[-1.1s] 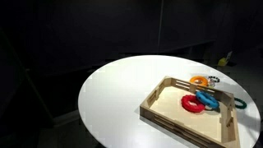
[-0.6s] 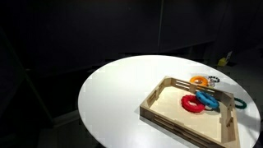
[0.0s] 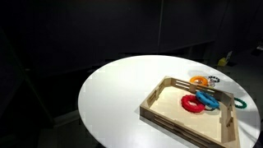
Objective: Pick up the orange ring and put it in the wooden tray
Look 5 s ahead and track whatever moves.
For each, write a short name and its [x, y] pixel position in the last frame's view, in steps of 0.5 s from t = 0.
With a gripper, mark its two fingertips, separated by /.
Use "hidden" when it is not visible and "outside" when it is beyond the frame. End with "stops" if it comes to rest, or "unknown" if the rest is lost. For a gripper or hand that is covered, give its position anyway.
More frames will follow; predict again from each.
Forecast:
orange ring: [199, 81] [199, 81] [199, 81] [199, 81] [199, 81] [199, 81] [195, 79] [191, 79] [189, 77] [186, 75] [185, 79]
gripper: [257, 53]/[253, 57] [242, 52]/[234, 55] [227, 62]/[217, 66] [217, 70]/[207, 75] [210, 72]/[200, 76] [204, 75]/[198, 78] [199, 77]/[197, 78] [193, 77]/[191, 78] [187, 73]/[186, 73] [186, 72]/[185, 72] [186, 77]/[185, 77]

